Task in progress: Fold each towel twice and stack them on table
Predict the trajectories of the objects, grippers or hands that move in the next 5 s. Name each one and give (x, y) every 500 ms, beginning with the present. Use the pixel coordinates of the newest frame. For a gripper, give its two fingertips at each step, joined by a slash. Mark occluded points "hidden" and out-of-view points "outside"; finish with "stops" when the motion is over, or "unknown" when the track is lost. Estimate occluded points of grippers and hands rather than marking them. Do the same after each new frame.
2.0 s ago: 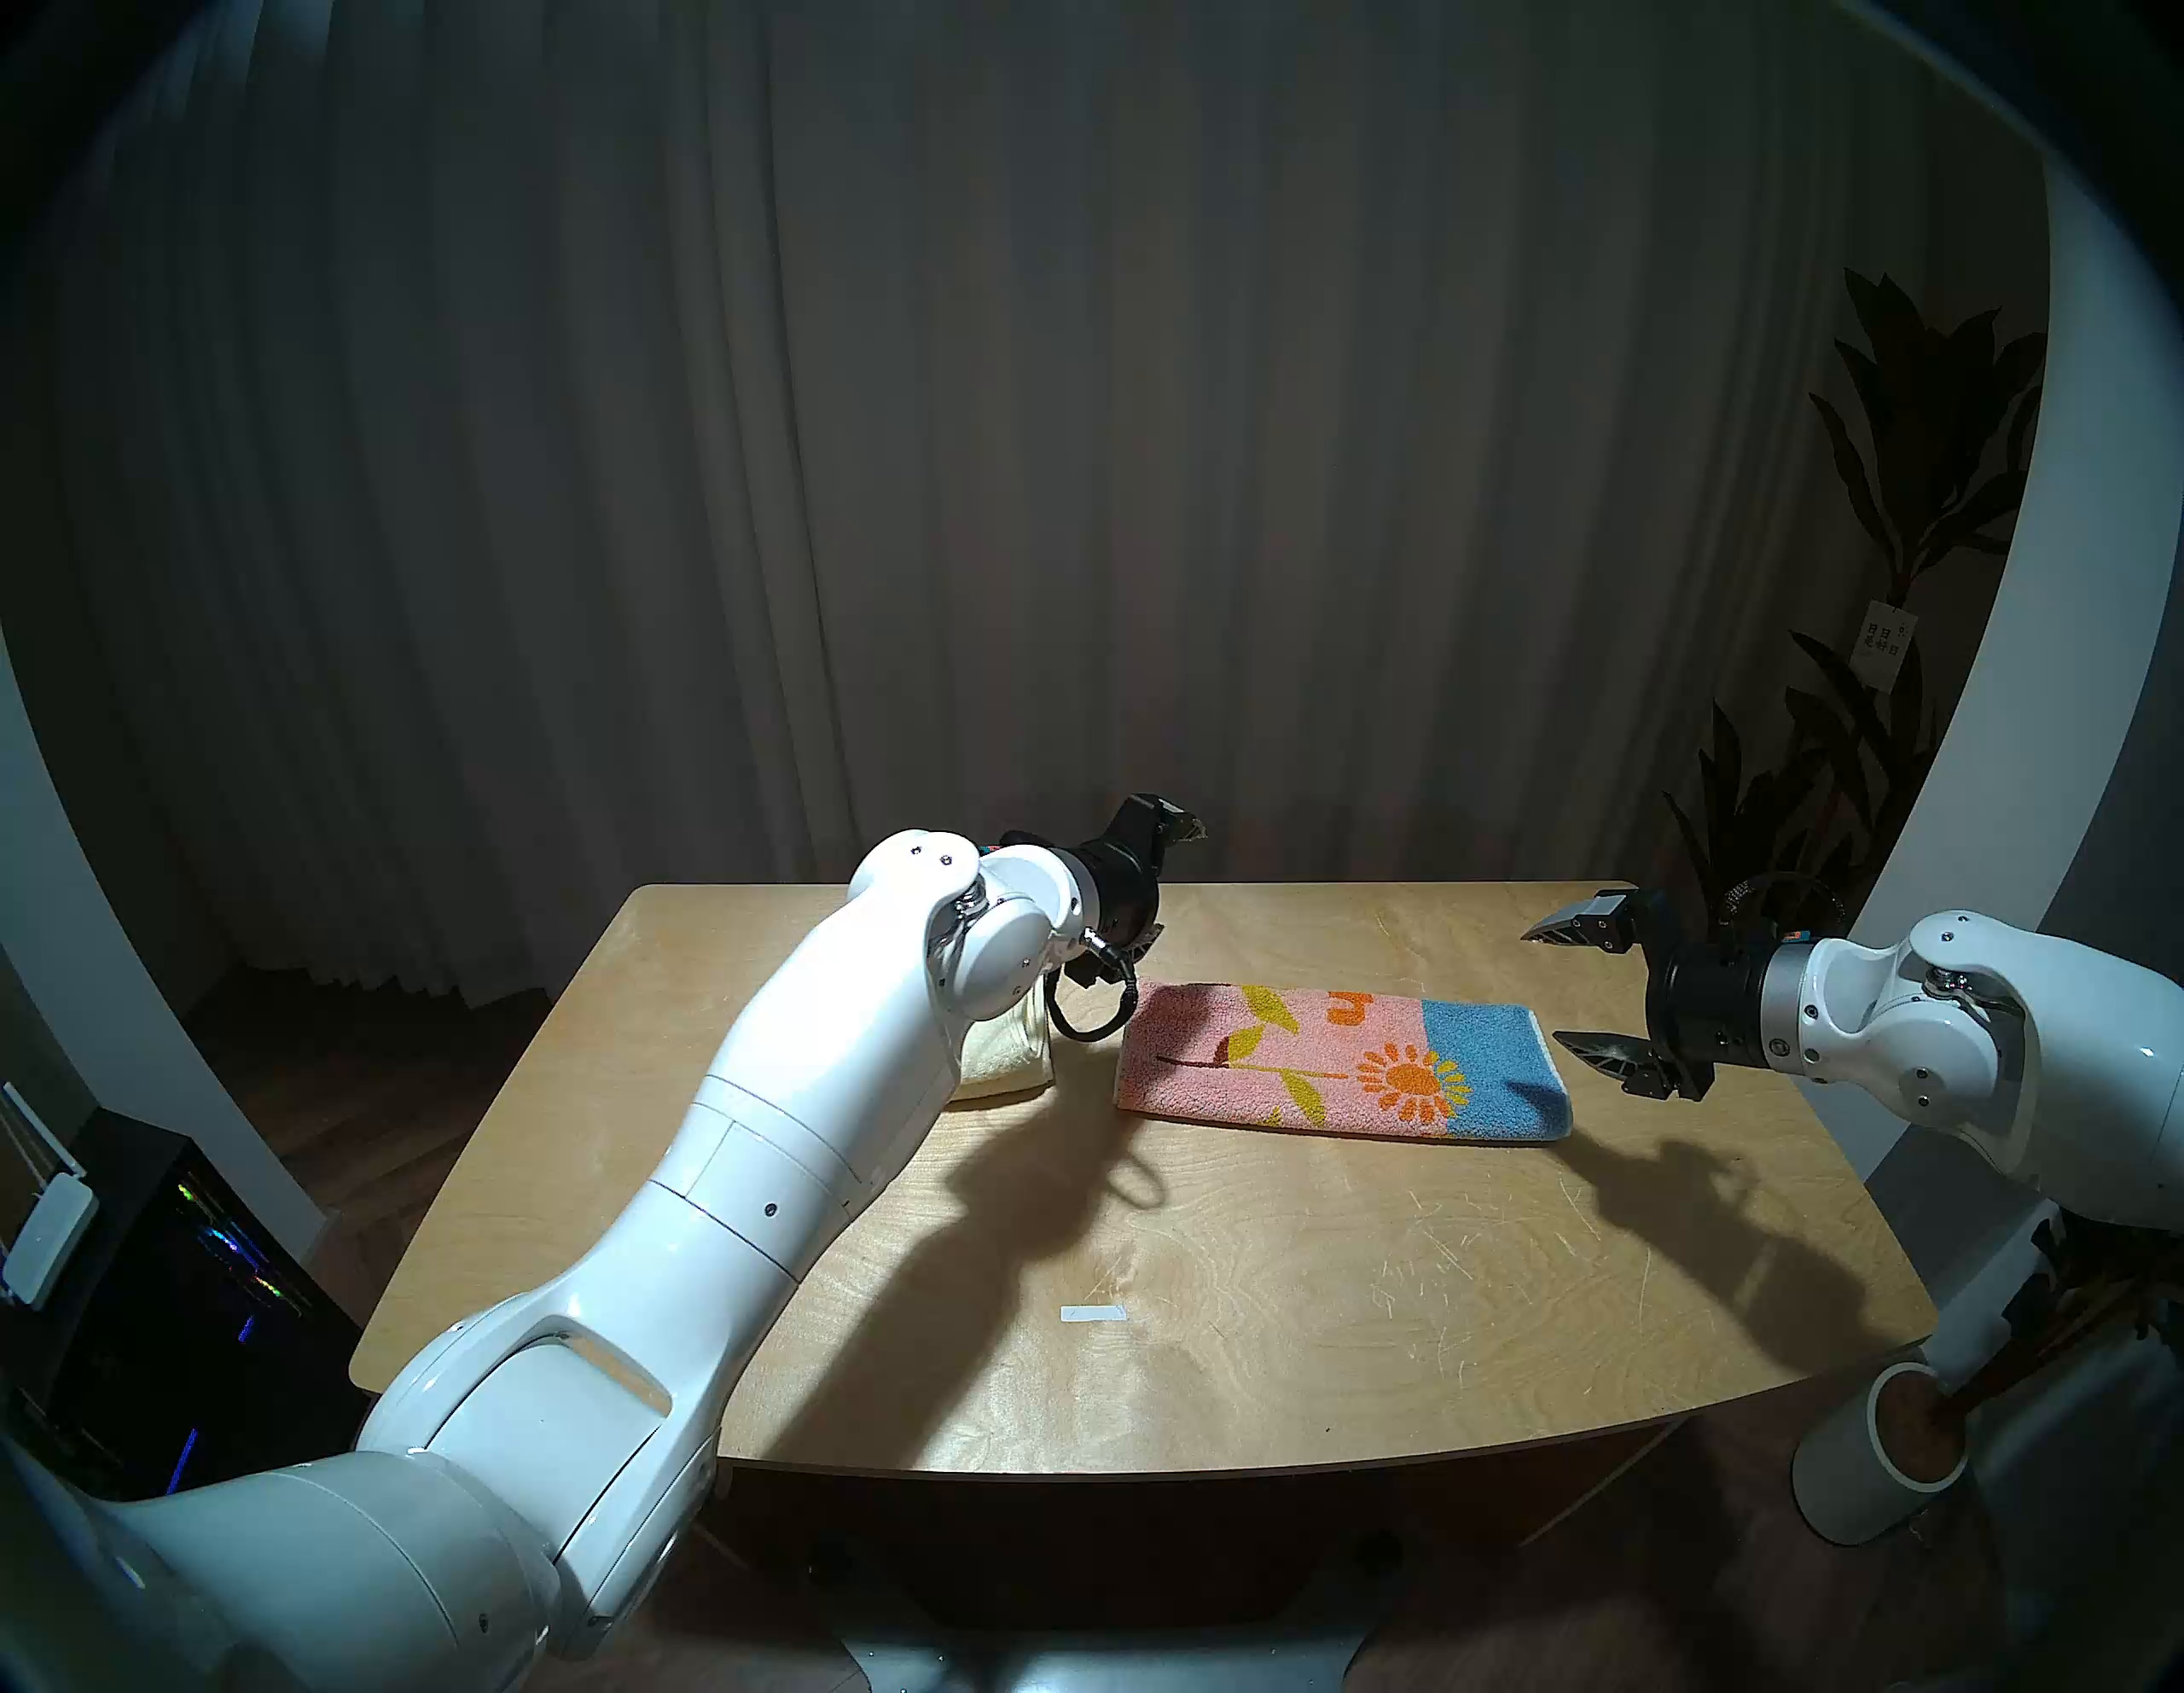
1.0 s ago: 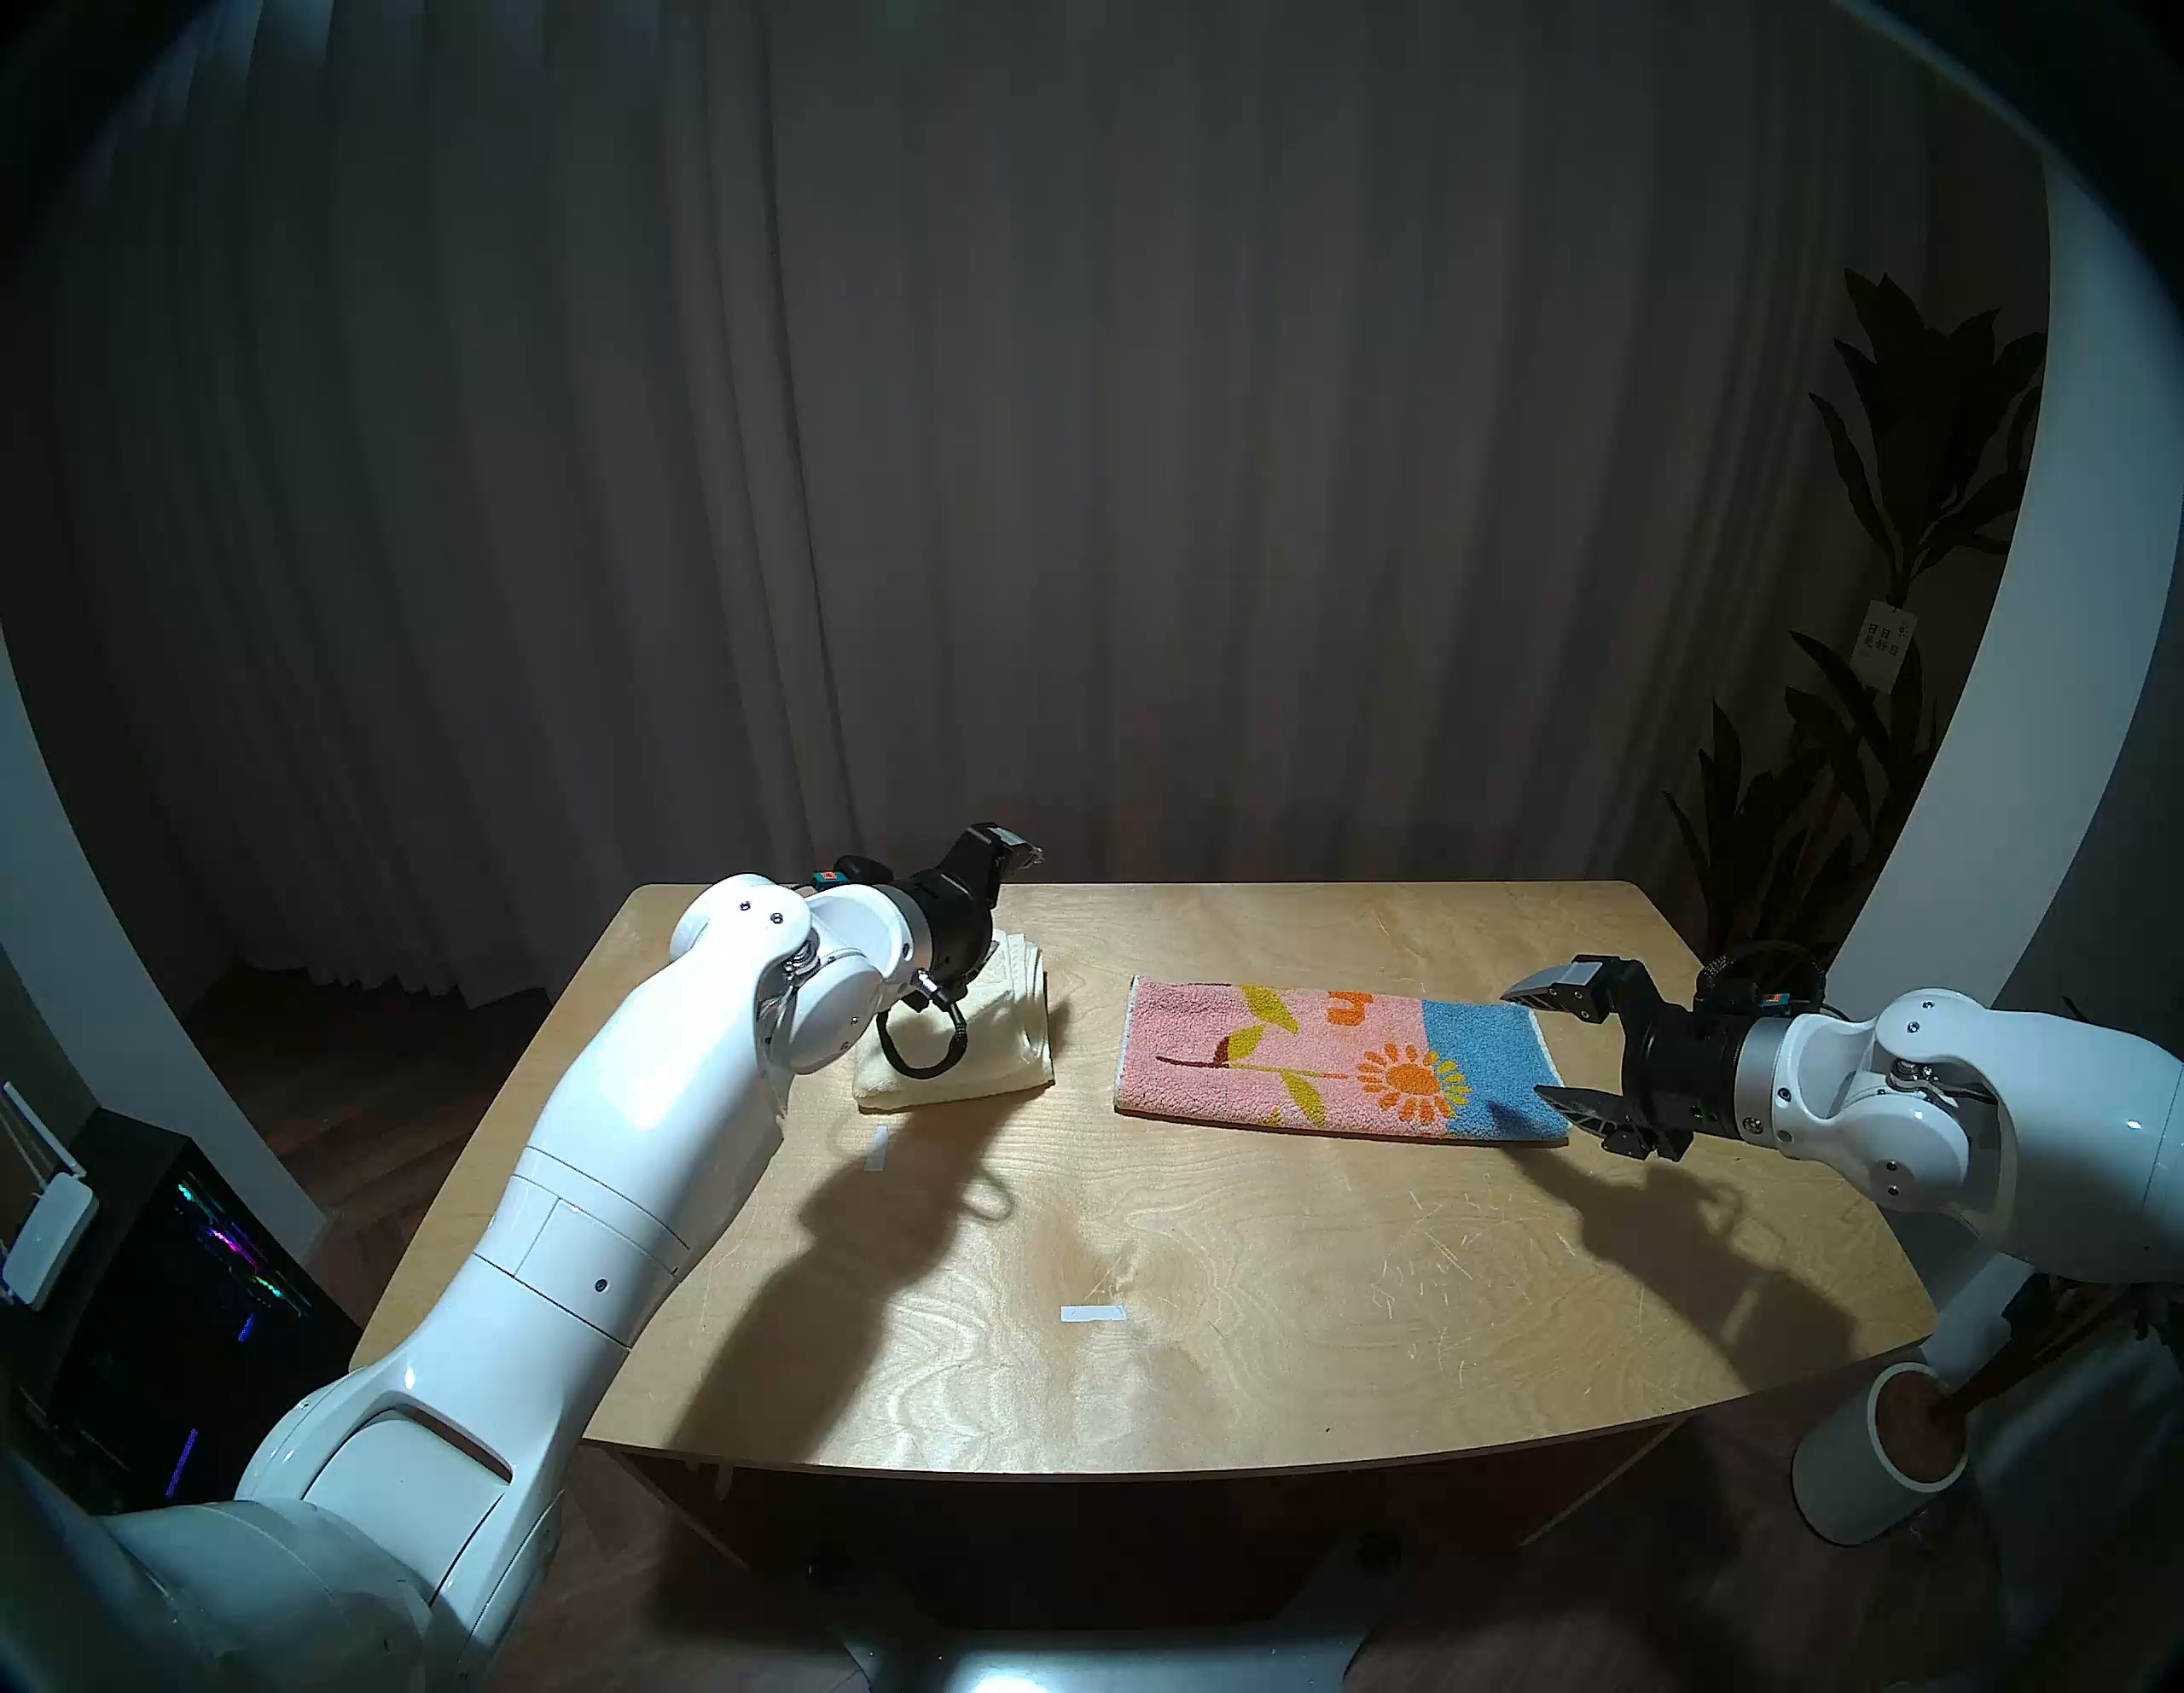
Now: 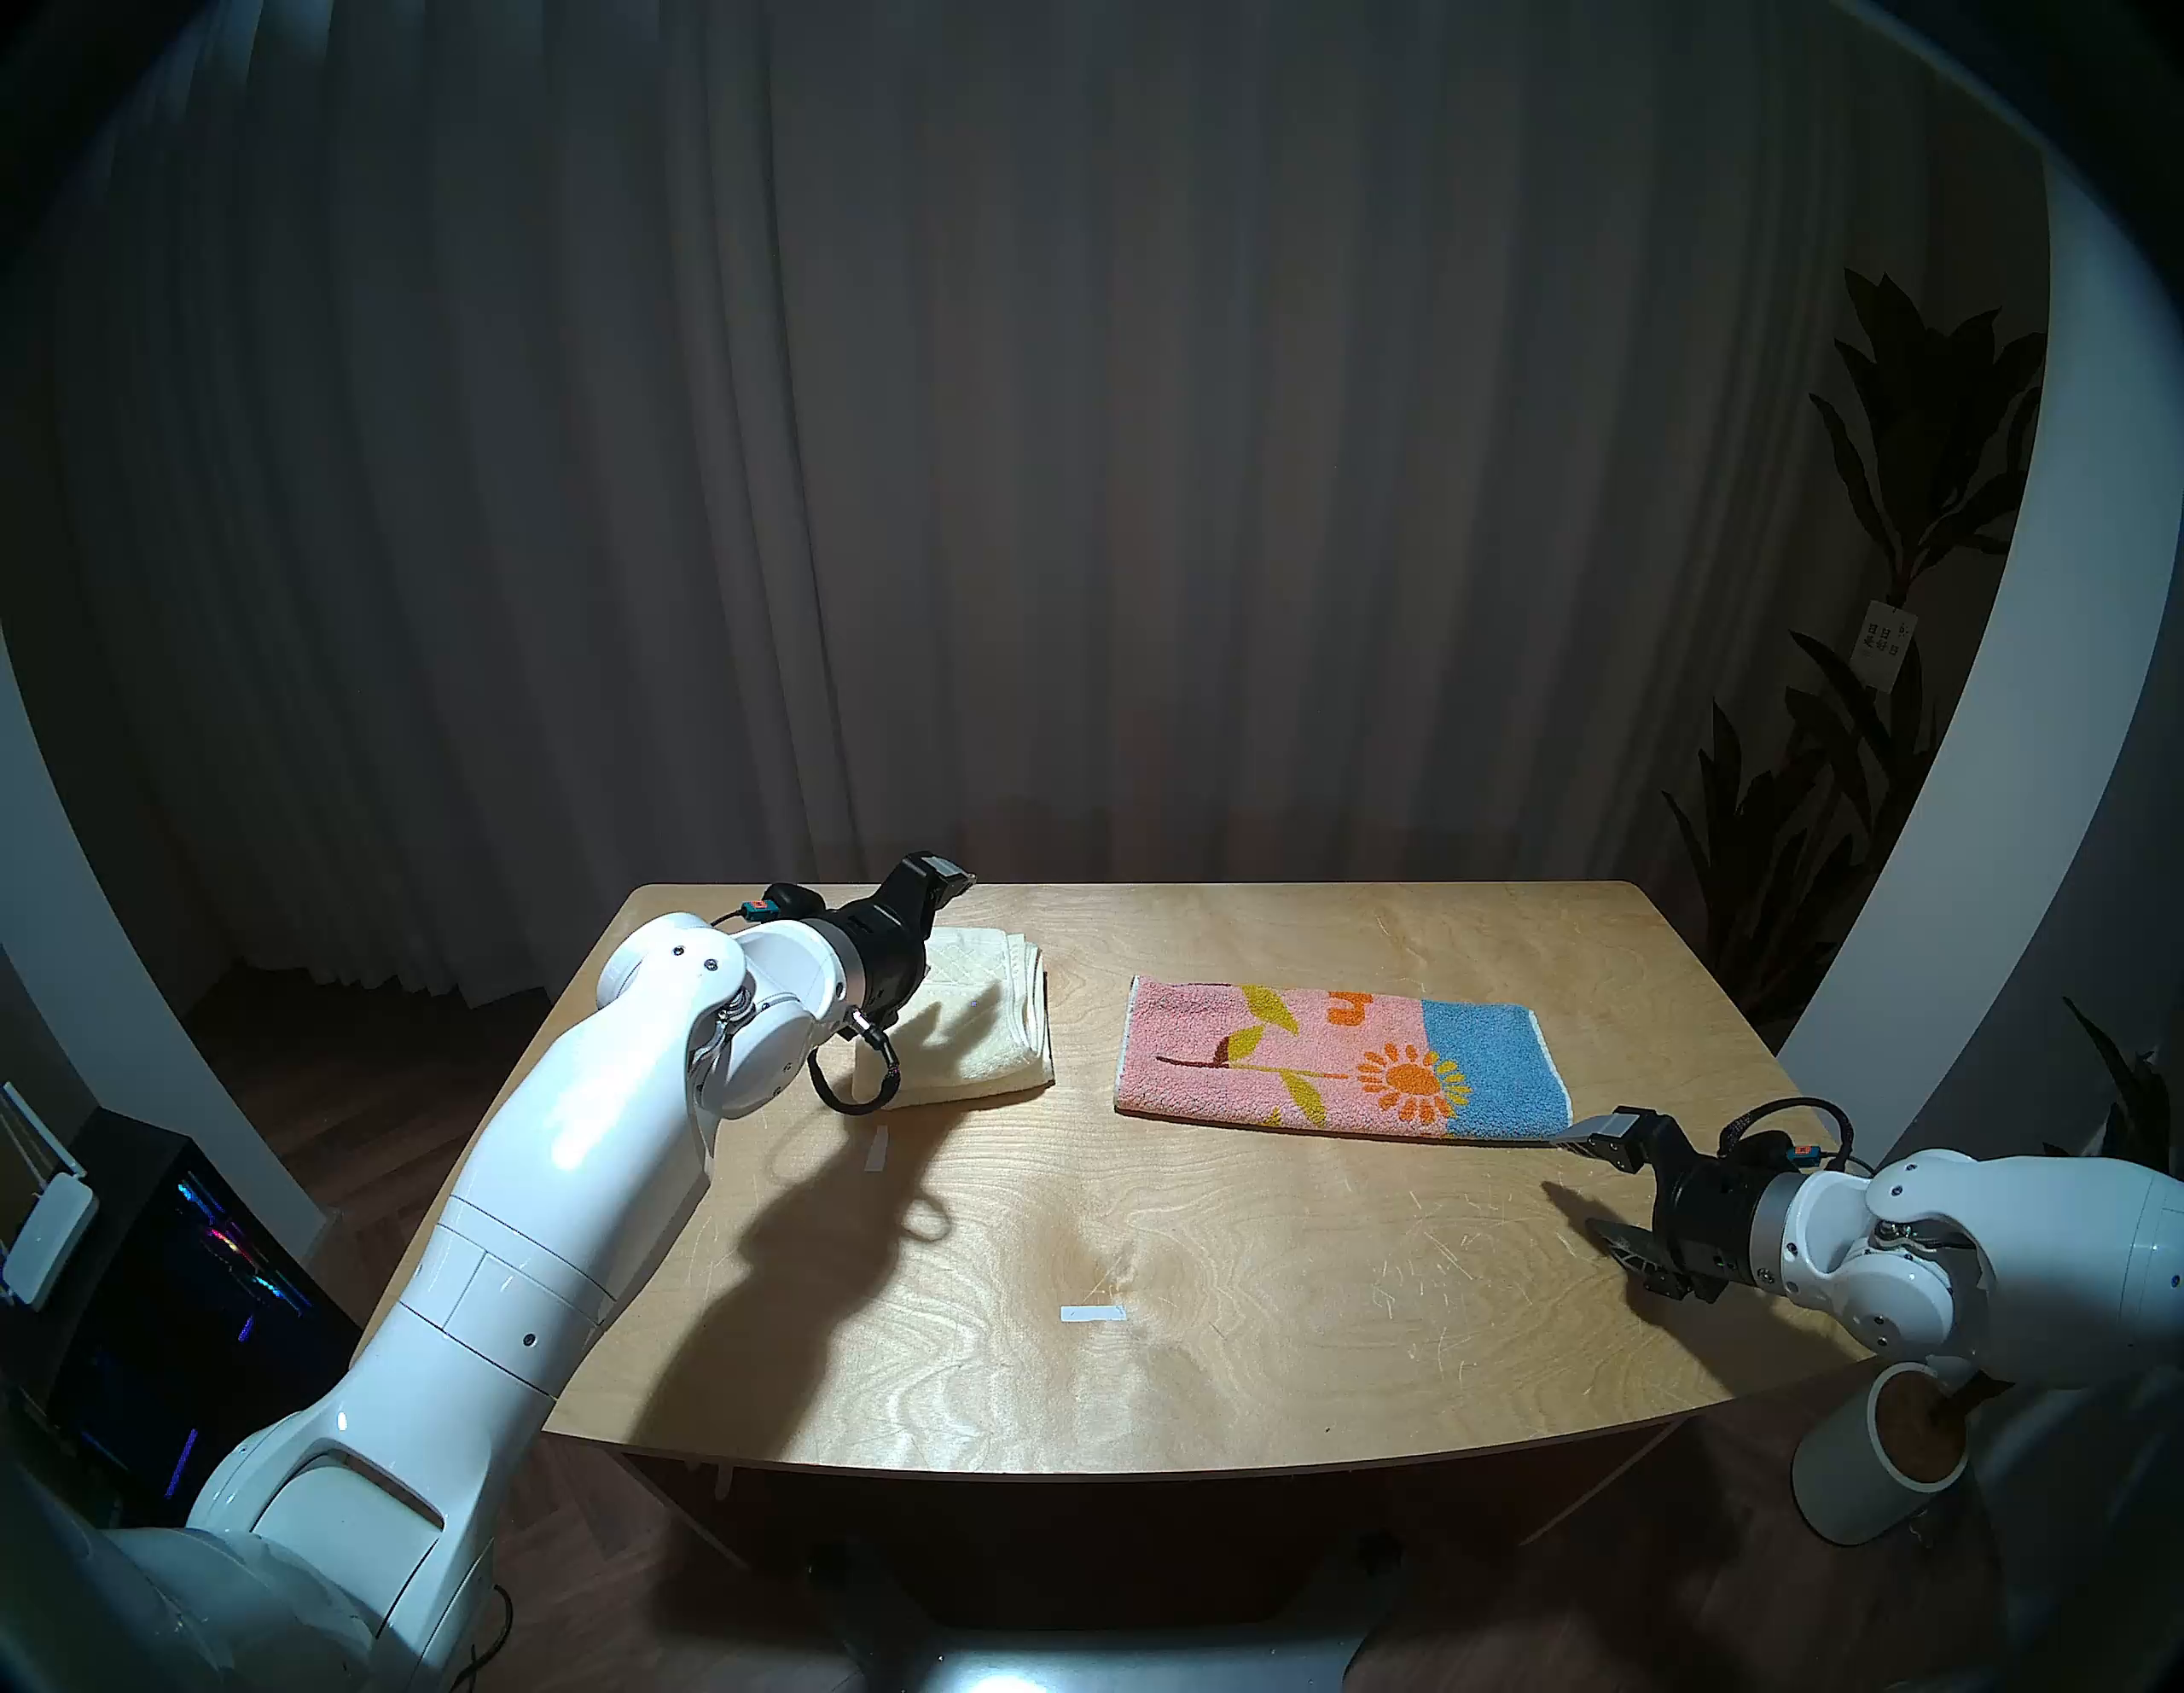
robot's left gripper: (932, 964)/(972, 887) (924, 984)/(965, 908) (916, 993)/(958, 917) (896, 993)/(937, 917) (872, 995)/(910, 918) (856, 1004)/(893, 928) stops
robot's right gripper: (1583, 1225)/(1550, 1143) (1582, 1214)/(1556, 1136) (1582, 1182)/(1564, 1107) (1608, 1154)/(1597, 1082) (1633, 1141)/(1626, 1067) (1637, 1139)/(1635, 1057) (1636, 1130)/(1622, 1046) (1585, 1162)/(1558, 1080) (1591, 1146)/(1574, 1065) (1589, 1158)/(1572, 1078) (1563, 1171)/(1544, 1092)

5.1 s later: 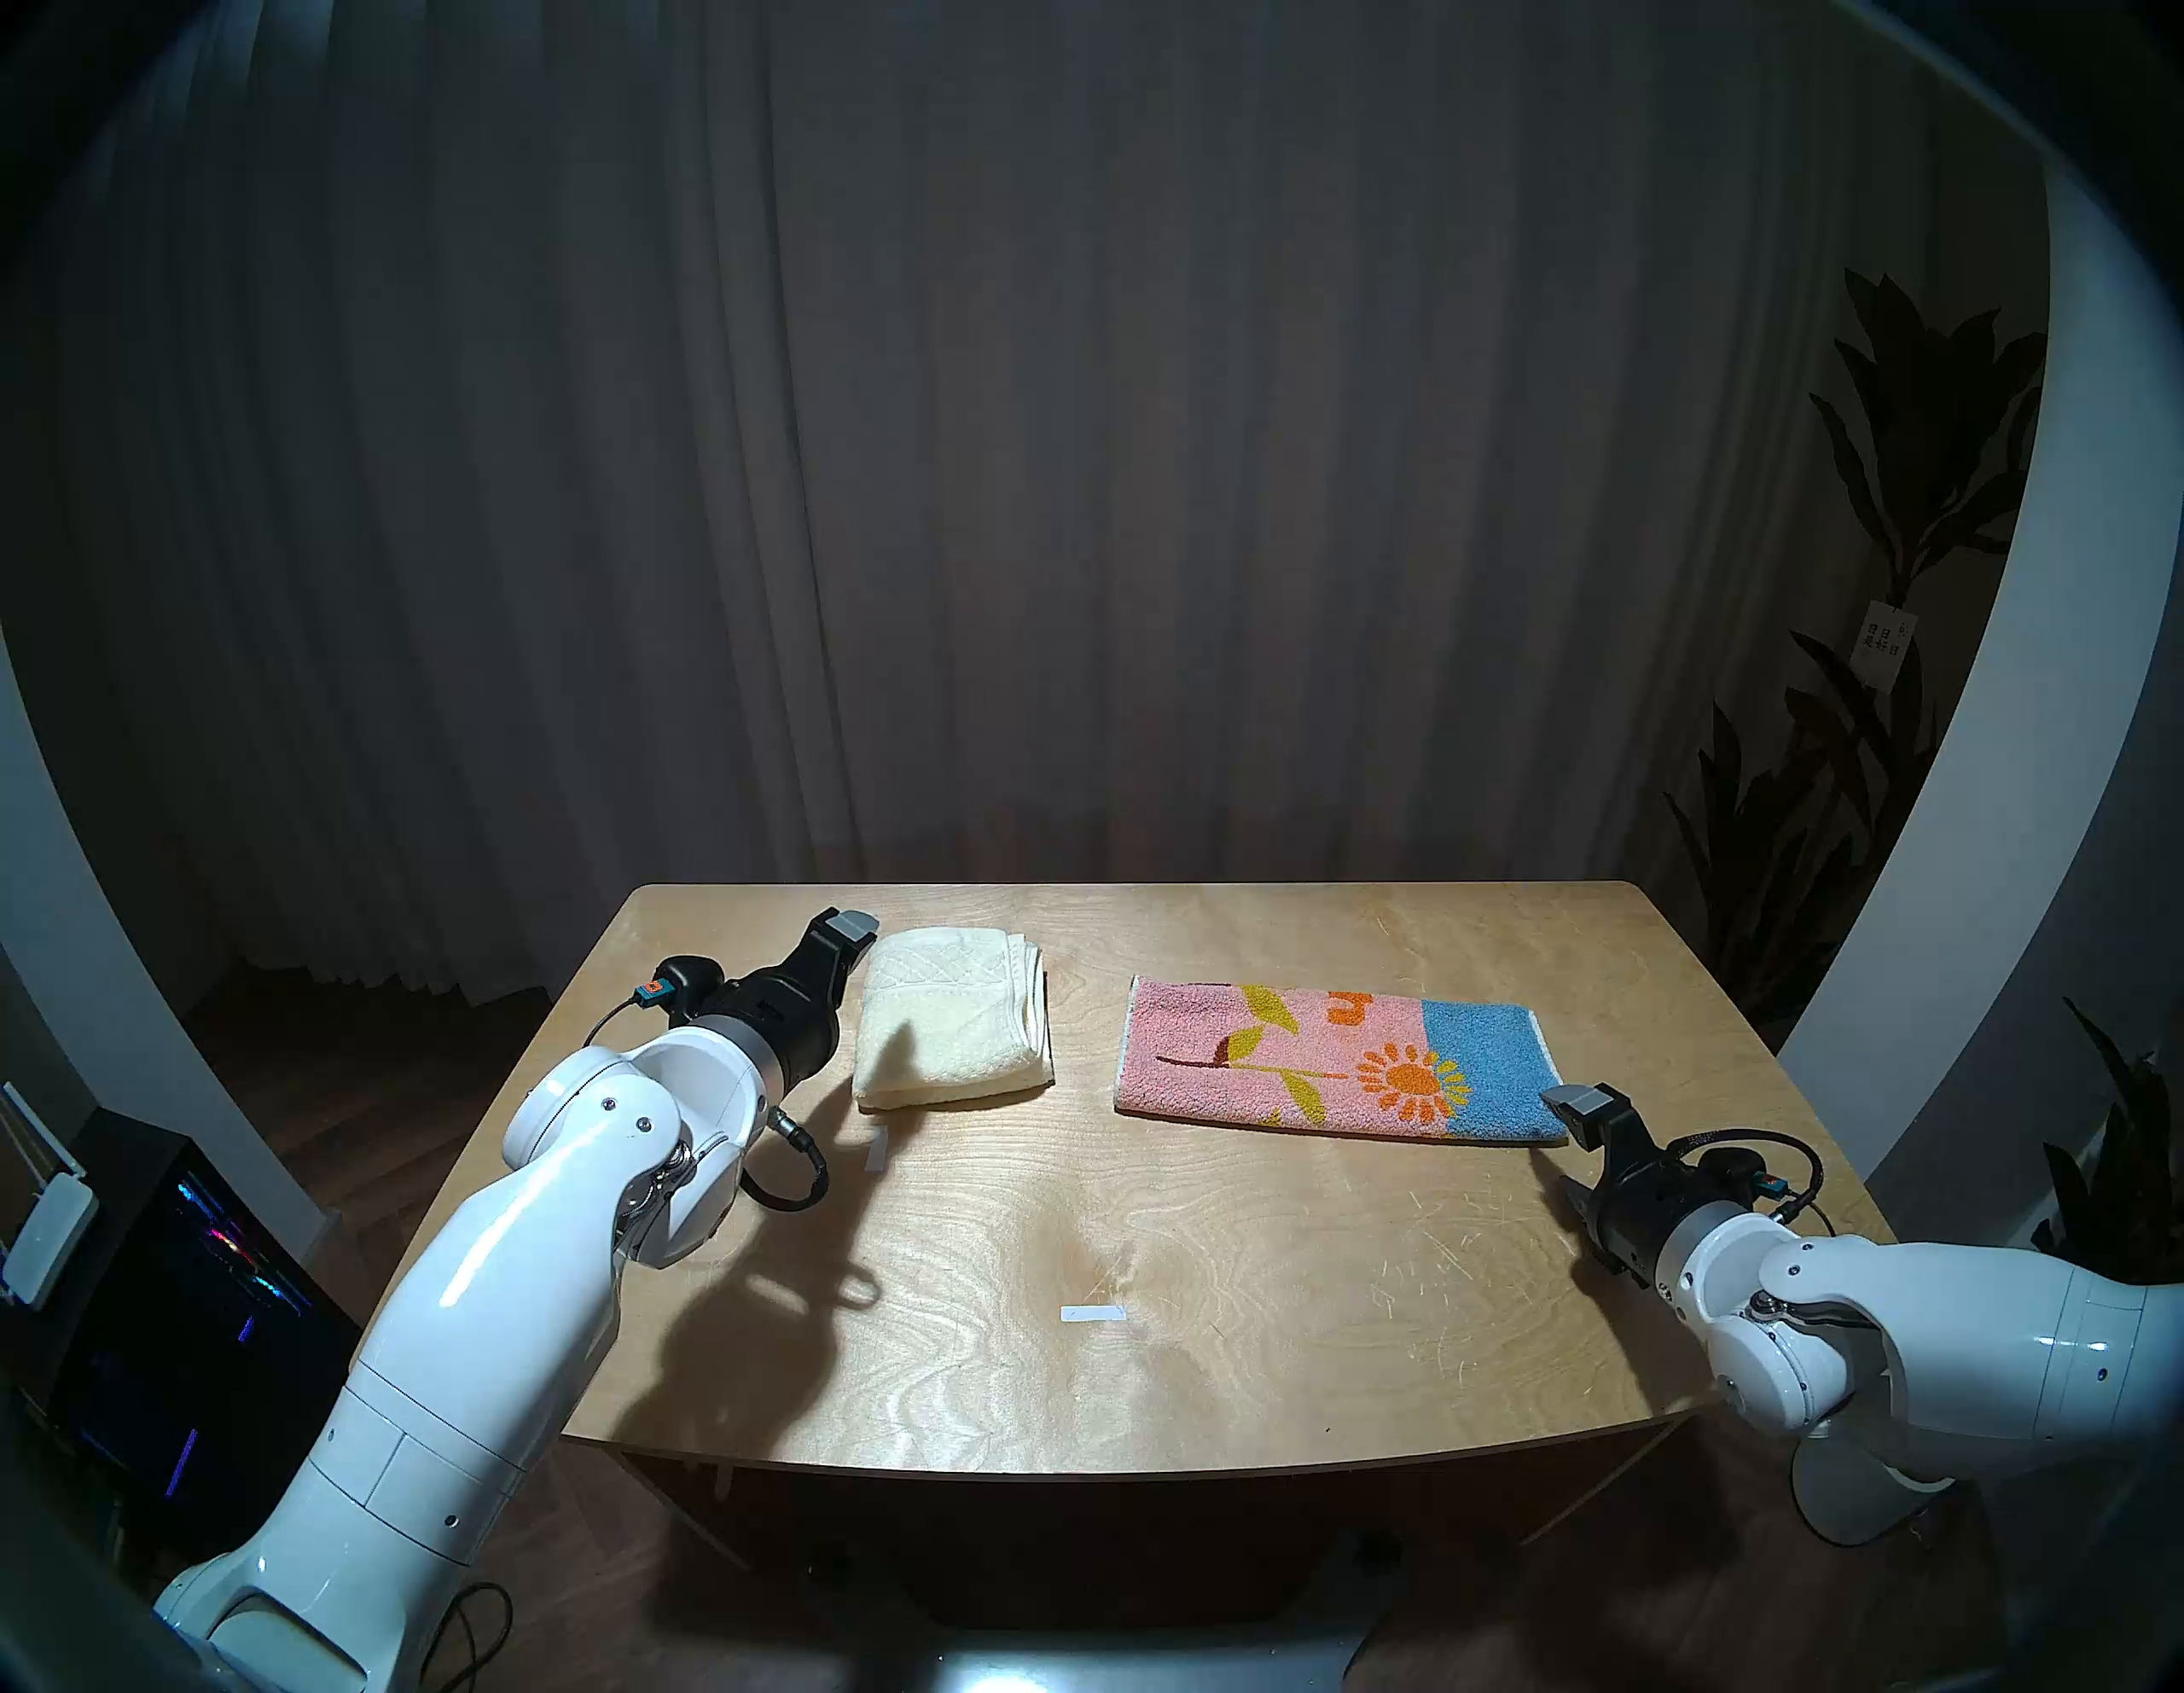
pink and blue floral towel: (1341, 1062) (1341, 1062) (1341, 1062) (1338, 1060) (1333, 1057) (1329, 1055) (1325, 1055) (1315, 1055) (1303, 1052) (1280, 1044) (1231, 1035)
robot's left gripper: (834, 1001)/(875, 927) (822, 1003)/(864, 928) (818, 1007)/(860, 932) (816, 1009)/(858, 934) (815, 1009)/(857, 935) (812, 1009)/(853, 933) (811, 1009)/(853, 933) (805, 1011)/(845, 934) (795, 1024)/(833, 946) (790, 1026)/(826, 947) (762, 1033)/(795, 951)
robot's right gripper: (1556, 1173)/(1537, 1094) (1546, 1155)/(1524, 1077) (1535, 1144)/(1513, 1067) (1526, 1125)/(1502, 1052) (1519, 1111)/(1496, 1043) (1512, 1099)/(1489, 1035) (1502, 1081)/(1499, 1075) (1480, 1096)/(1476, 1092) (1483, 1030)/(1479, 1028) (1420, 1004)/(1416, 1004) (1347, 970)/(1343, 972)

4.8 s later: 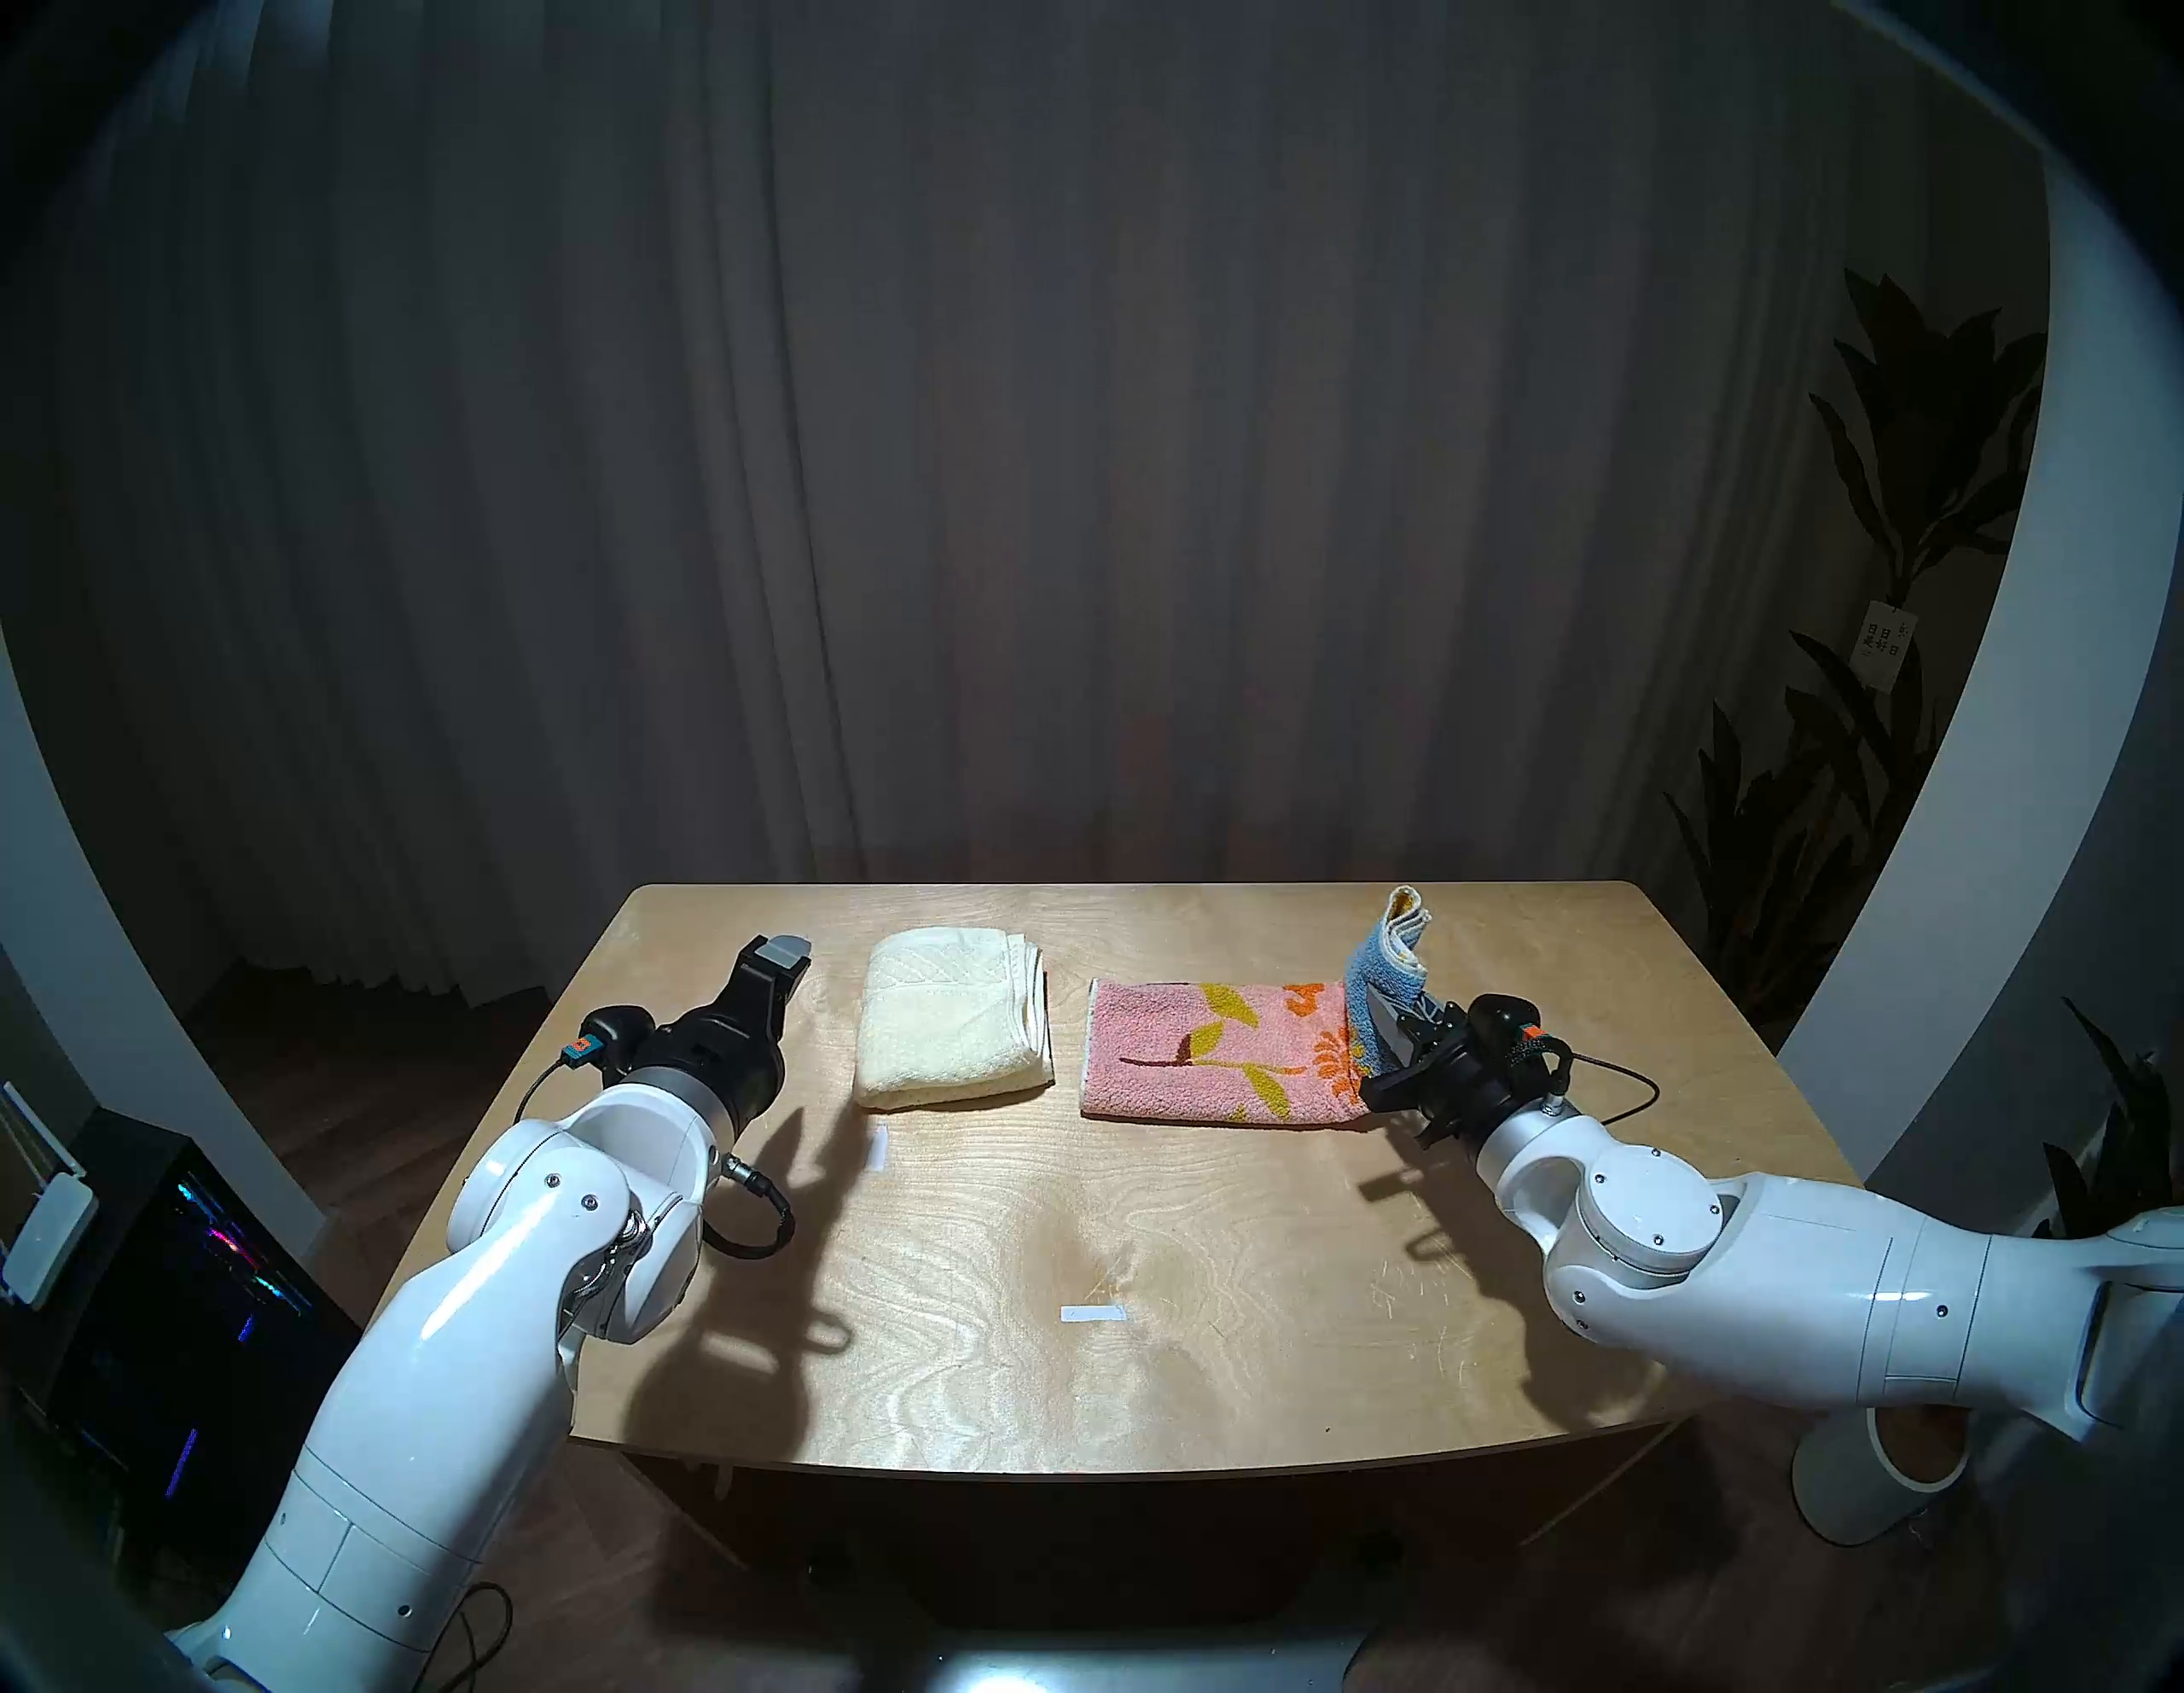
pink and blue floral towel: (1256, 1038) (1194, 1031) (1169, 1024) (1152, 1024) (1147, 1031) stops
robot's left gripper: (774, 1030)/(807, 949) (743, 1039)/(772, 955) (718, 1053)/(743, 968) (687, 1057)/(706, 969) (656, 1060)/(670, 971) (646, 1056)/(658, 968) (650, 1055)/(662, 967) (669, 1059)/(684, 972) (746, 1075)/(764, 989) (853, 1089)/(873, 1004) (949, 1098)/(965, 1009)
robot's right gripper: (1376, 983)/(1371, 984) (1288, 969)/(1284, 972) (1211, 984)/(1208, 988) (1141, 1029)/(1138, 1033) (1104, 1046)/(1102, 1051) (1101, 1060)/(1099, 1064) (1110, 1062)/(1103, 1075) (1120, 1044)/(1068, 1130) (1176, 991)/(1104, 1065) (1330, 963)/(1247, 1000) (1402, 1035)/(1321, 1034)

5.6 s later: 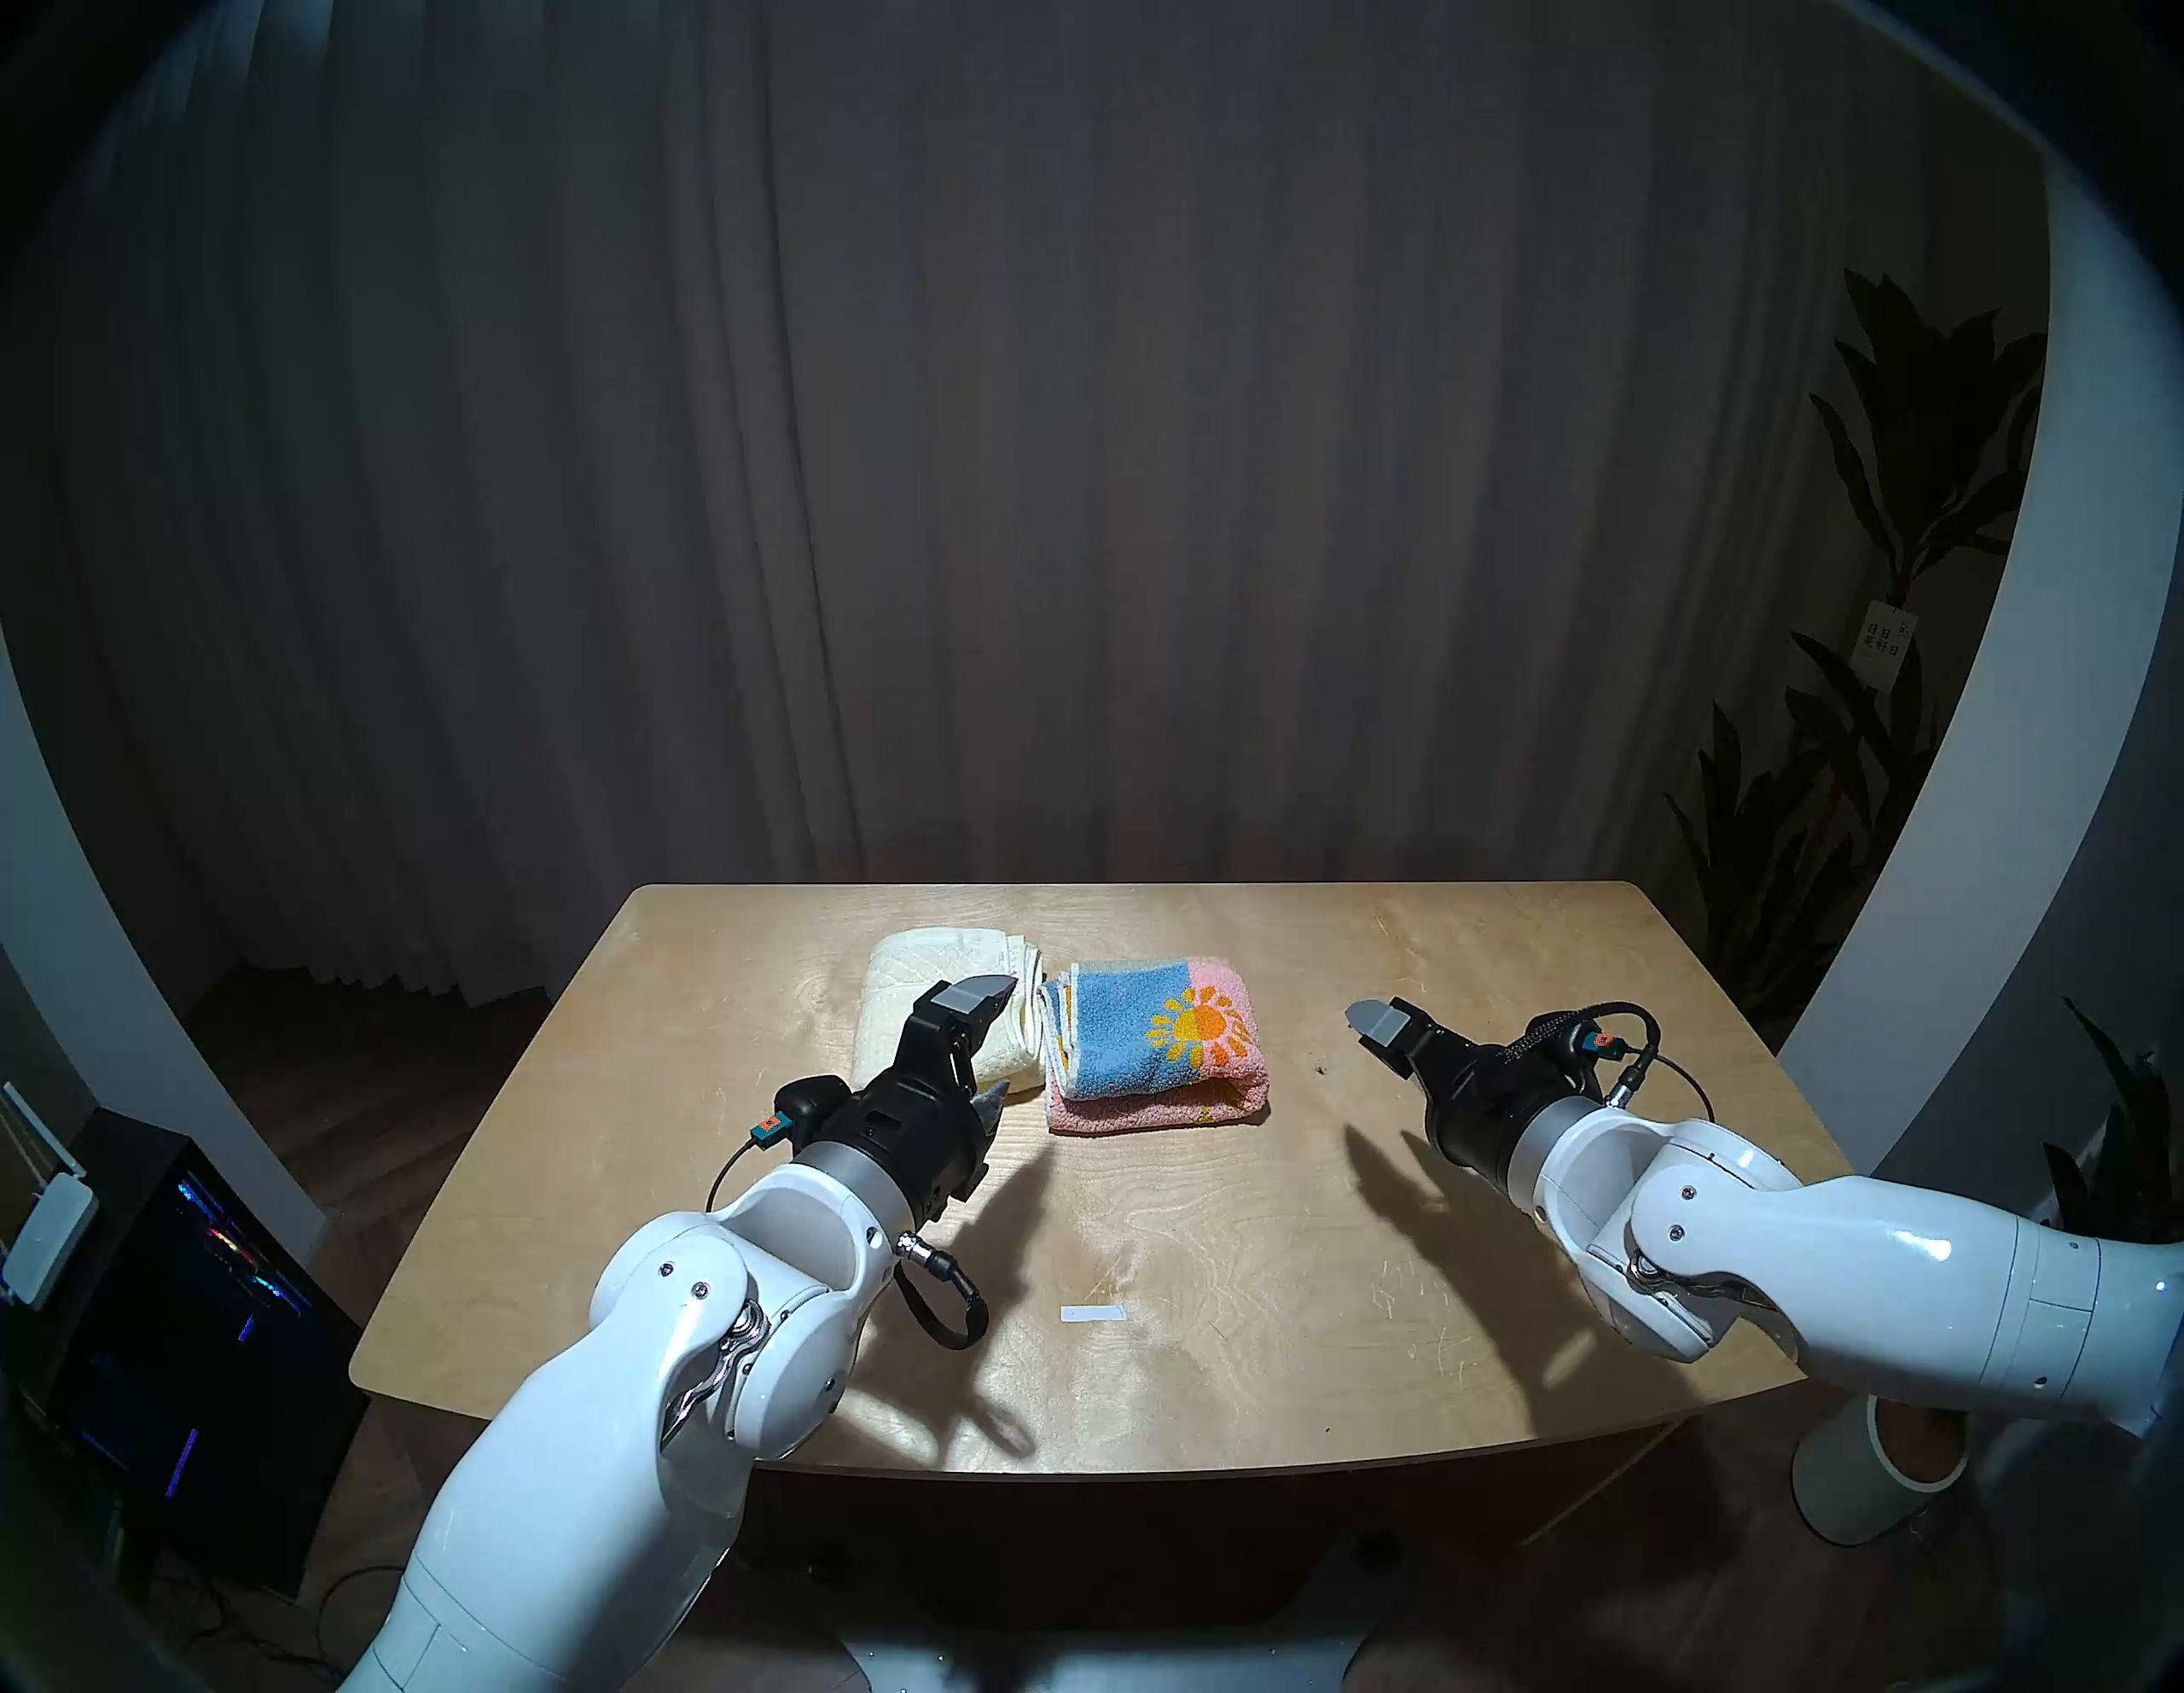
robot's left gripper: (1010, 1080)/(1018, 987) (1009, 1106)/(1015, 1012) (1036, 1137)/(1050, 1042) (1049, 1146)/(1062, 1052) (1053, 1131)/(1069, 1037) (1063, 1148)/(1085, 1057) (1065, 1132)/(1087, 1042) (1064, 1119)/(1087, 1032) (1072, 1109)/(1097, 1025) (1083, 1101)/(1102, 1041) (1090, 1080)/(1094, 1066)
robot's right gripper: (1402, 1065)/(1348, 1010) (1367, 1079)/(1344, 1005) (1324, 1068)/(1316, 996) (1299, 1076)/(1287, 1005) (1293, 1094)/(1272, 1018) (1280, 1091)/(1256, 1016) (1258, 1087)/(1235, 1012) (1244, 1083)/(1221, 1008) (1233, 1072)/(1211, 998) (1227, 1072)/(1209, 1011) (1221, 1053)/(1214, 1028)

